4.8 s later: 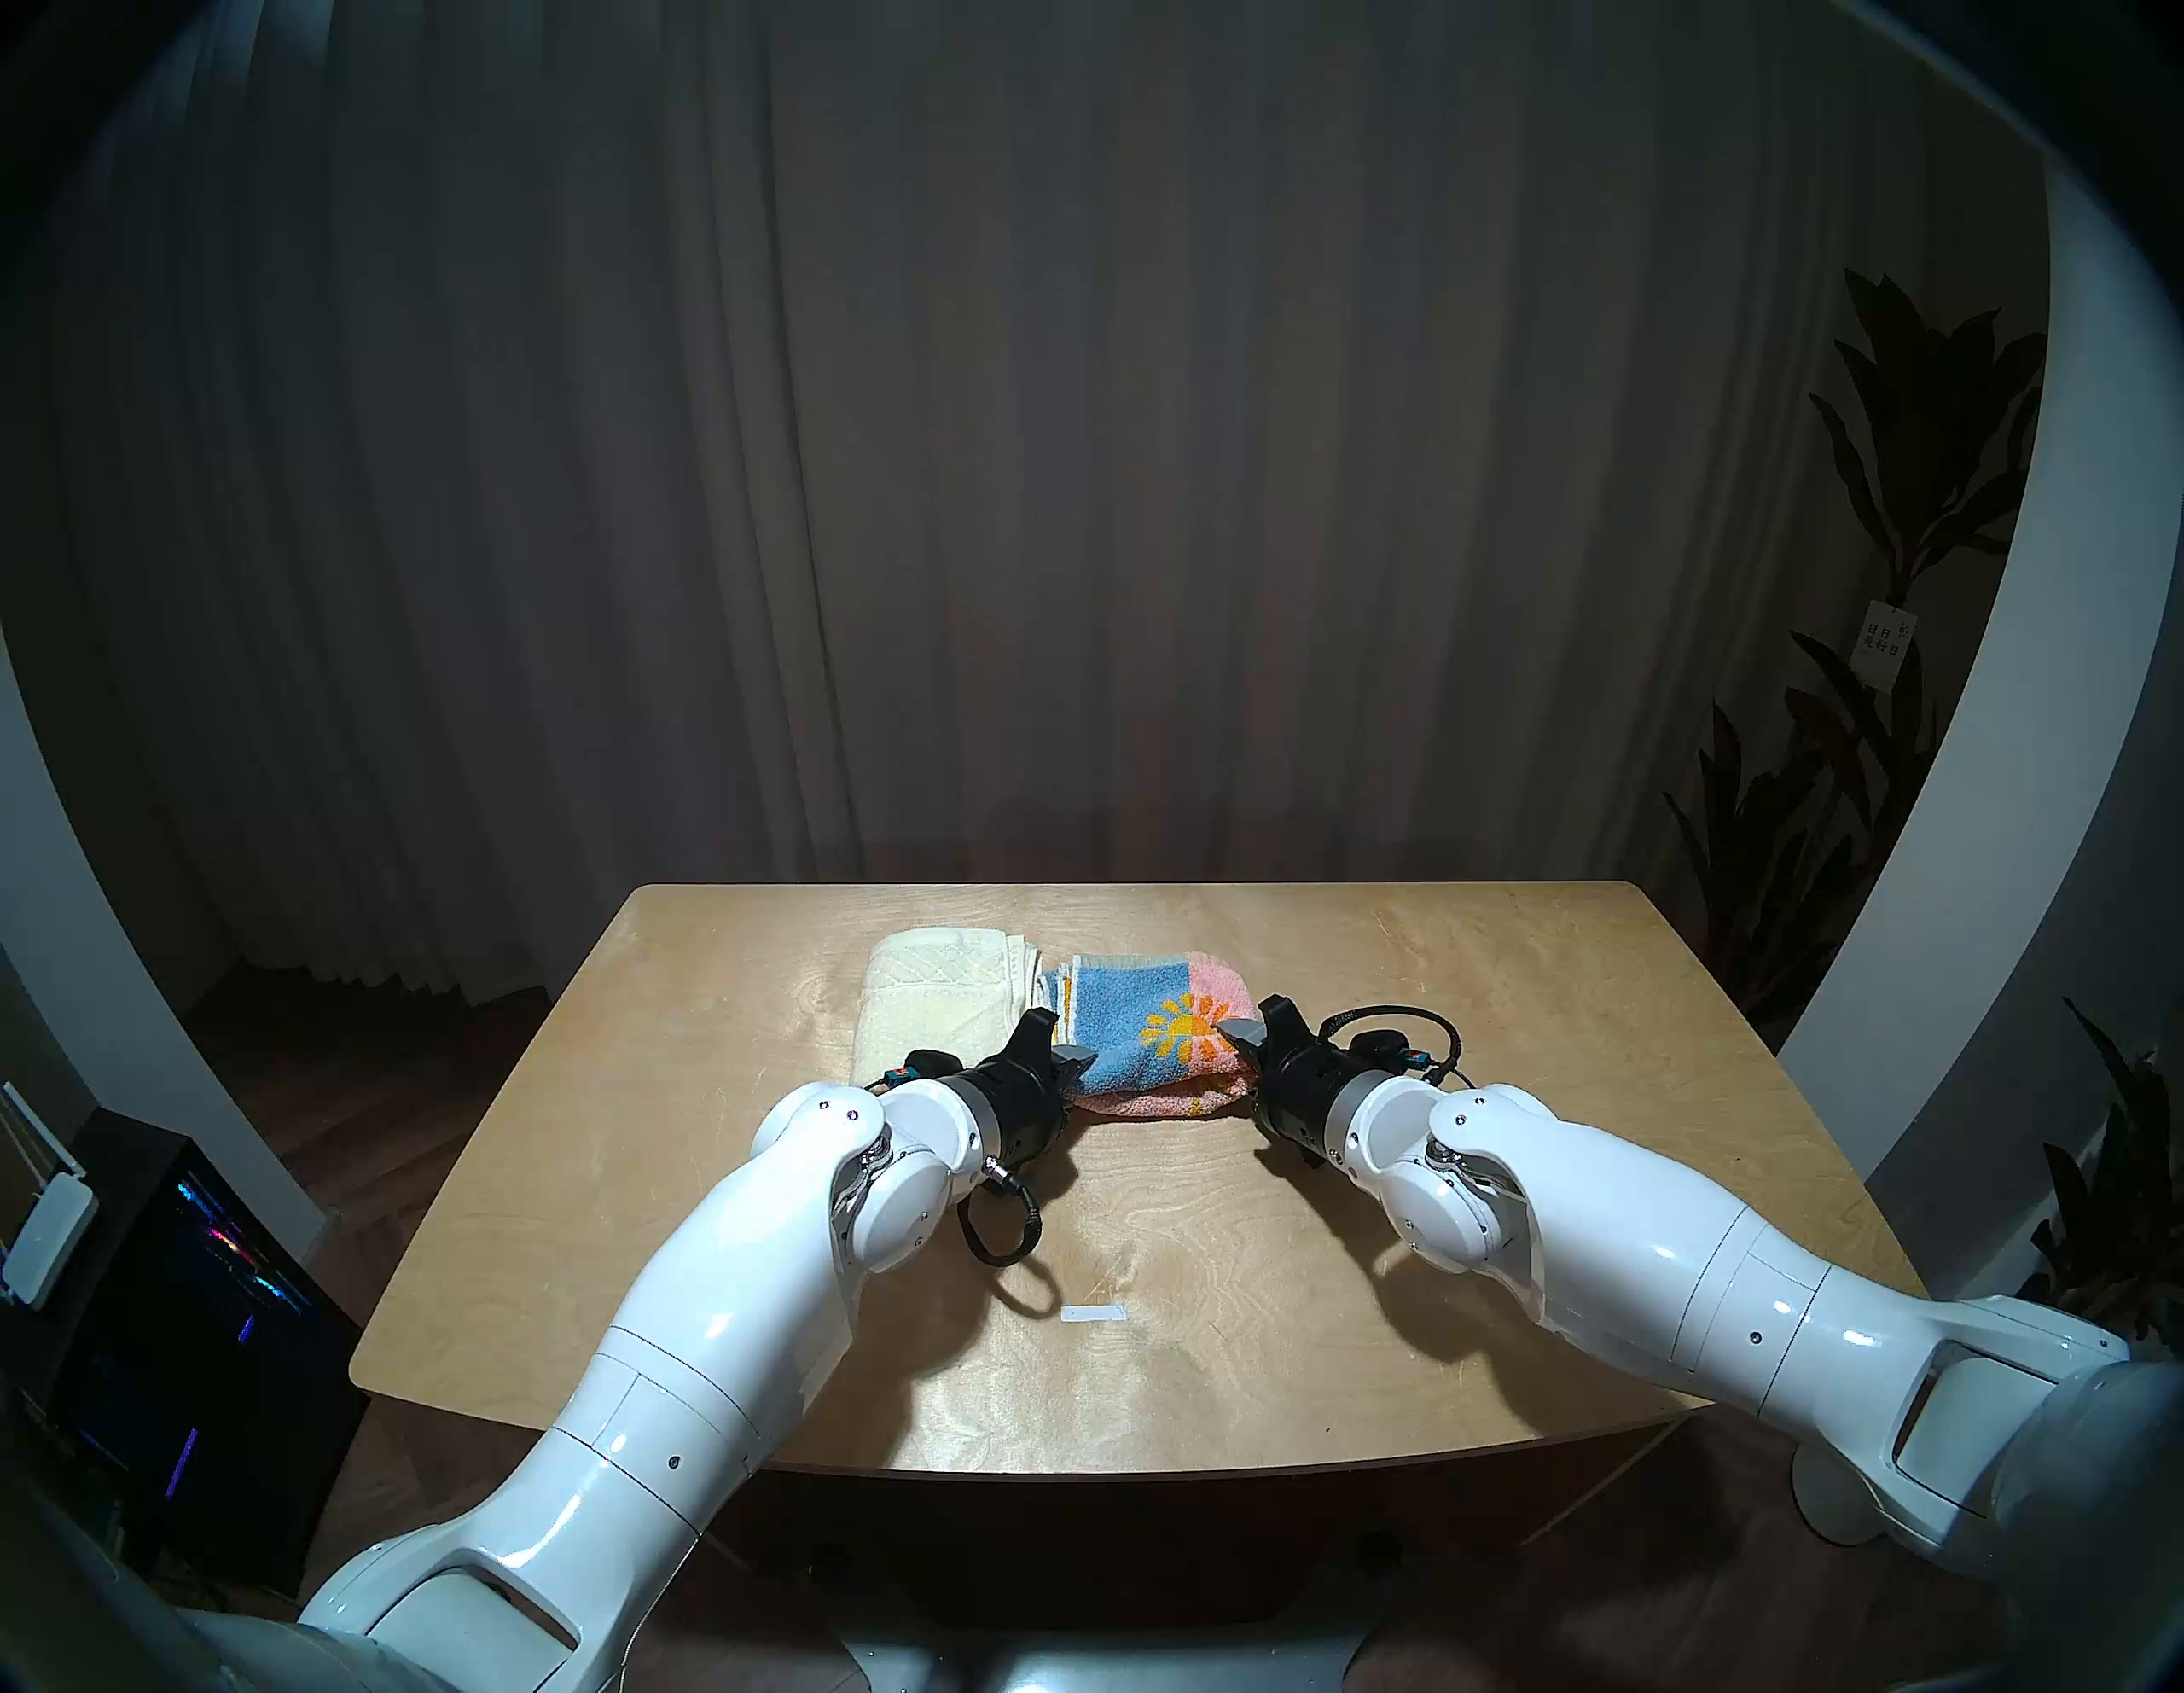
pink and blue floral towel: (1153, 1034) (1164, 1017) (1168, 993) (1155, 963) (1100, 946) (1026, 948) (977, 953) (949, 964) stops
robot's left gripper: (1088, 1088)/(1097, 1062) (1099, 1071)/(1103, 1057) (1115, 1031)/(1118, 1019) (1095, 1000)/(1099, 988) (1033, 986)/(1036, 975) (955, 964)/(957, 952) (903, 986)/(905, 975) (887, 1000)/(890, 989) (885, 1028)/(892, 999) (881, 1042)/(903, 966) (860, 1033)/(882, 956)
robot's right gripper: (1222, 1060)/(1211, 1022) (1230, 1047)/(1224, 1024) (1250, 1004)/(1245, 981) (1237, 981)/(1233, 959) (1178, 965)/(1173, 942) (1104, 969)/(1097, 946) (1049, 968)/(1040, 946) (1028, 972)/(1018, 951) (1020, 985)/(1010, 964) (1017, 996)/(1005, 975) (1045, 1006)/(1002, 934)

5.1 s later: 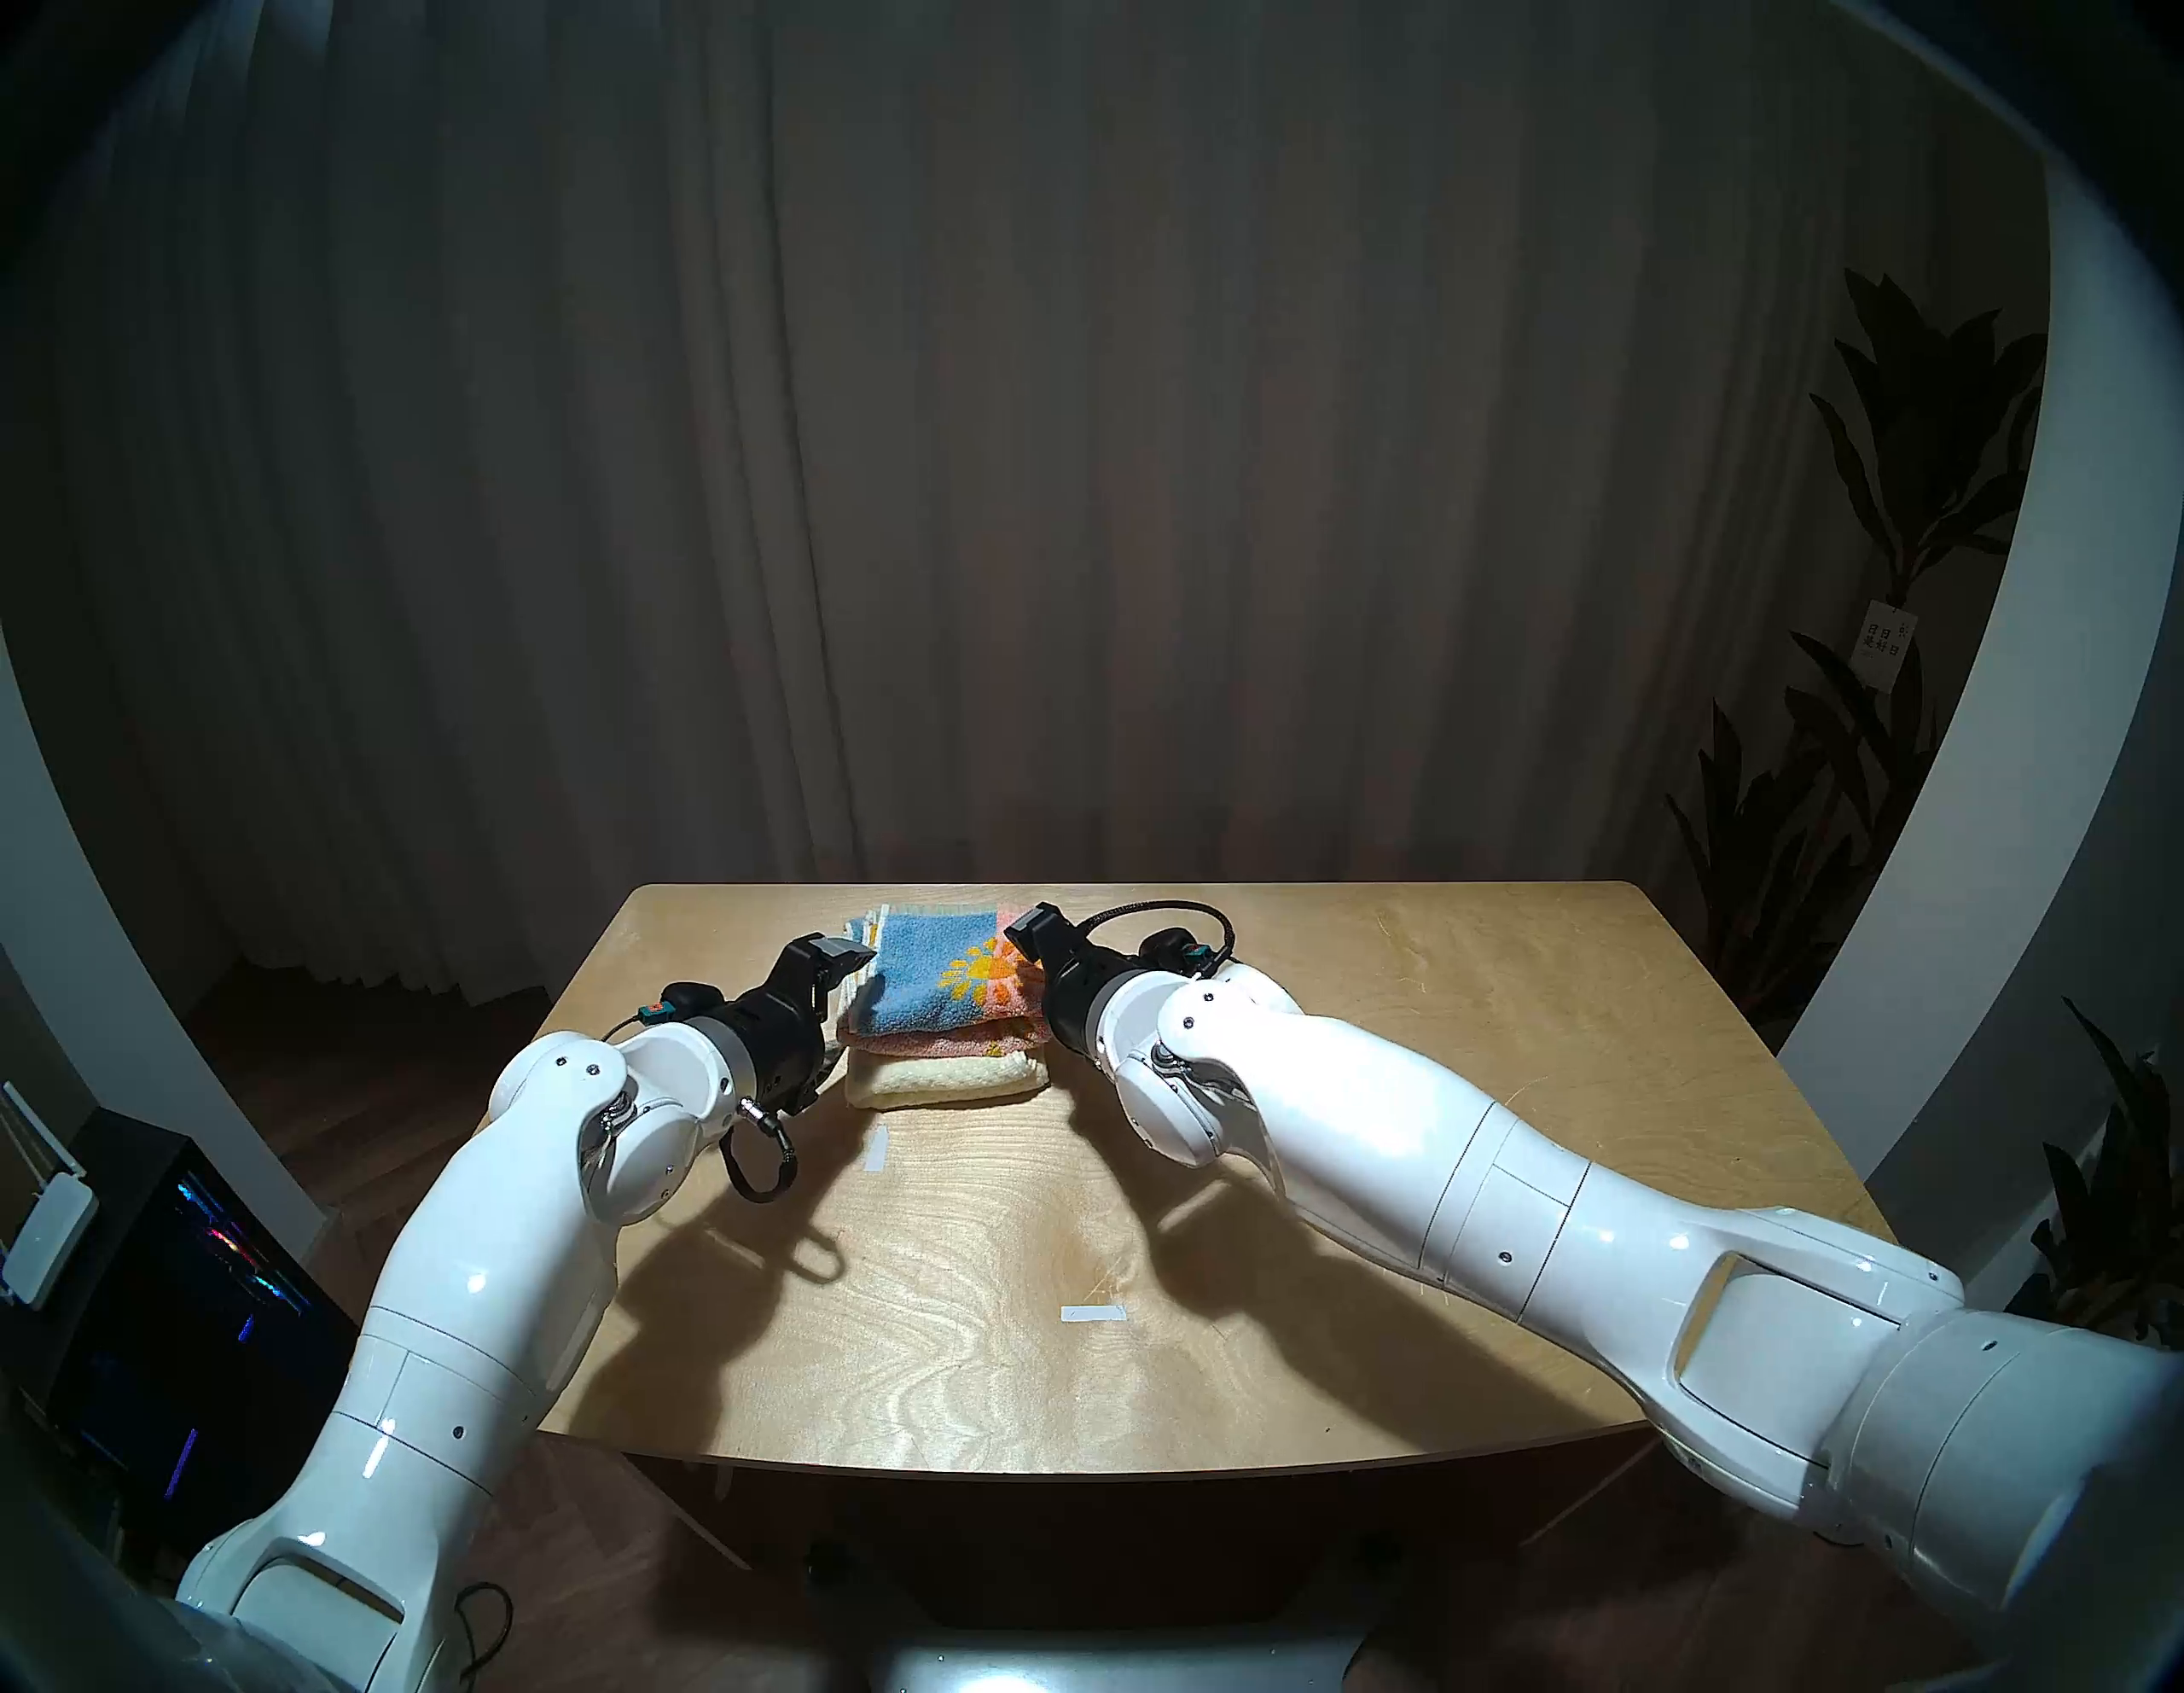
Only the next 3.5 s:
robot's left gripper: (851, 1035)/(874, 958) (801, 1014)/(836, 942) (782, 949)/(832, 887) (788, 924)/(857, 880) (750, 902)/(832, 876) (746, 873)/(832, 862) (777, 808)/(864, 807) (729, 803)/(816, 803)
robot's right gripper: (1055, 1003)/(1010, 931) (1121, 975)/(1065, 915) (1235, 868)/(1170, 825) (1345, 835)/(1272, 822) (1412, 821)/(1337, 834) (1438, 807)/(1364, 831) (1492, 784)/(1416, 804) (1477, 773)/(1402, 781)

